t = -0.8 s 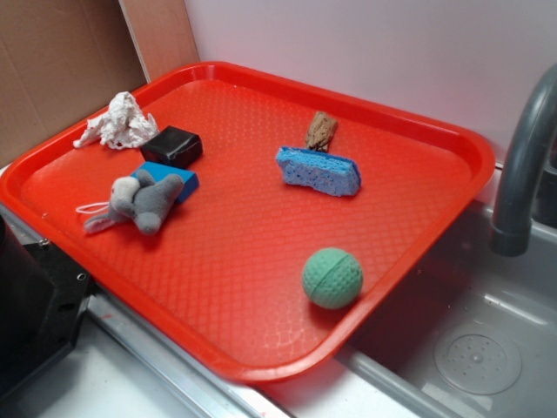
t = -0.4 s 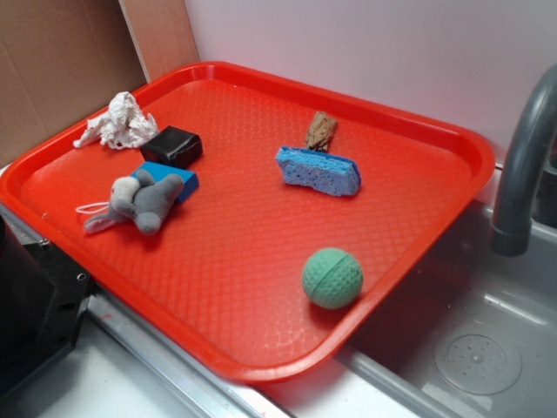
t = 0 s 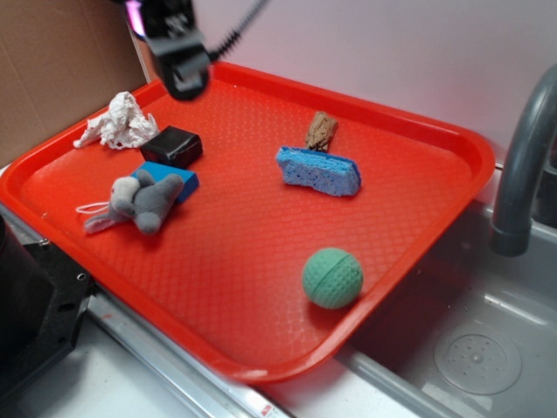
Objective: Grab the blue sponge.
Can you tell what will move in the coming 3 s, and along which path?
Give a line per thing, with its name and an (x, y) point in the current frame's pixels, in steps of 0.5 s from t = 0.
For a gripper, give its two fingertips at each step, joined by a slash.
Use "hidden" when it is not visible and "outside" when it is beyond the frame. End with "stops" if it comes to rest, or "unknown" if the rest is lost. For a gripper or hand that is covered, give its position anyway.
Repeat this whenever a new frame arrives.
blue sponge: (319, 171) (319, 171) (319, 171) (293, 157) (184, 63) (121, 27) (83, 5)
robot's right gripper: (156, 35)/(188, 77) (305, 86)/(302, 135) (328, 143)/(317, 186) (317, 172)/(311, 198) (206, 62)/(210, 83) (111, 19)/(136, 28) (112, 4)/(143, 2)

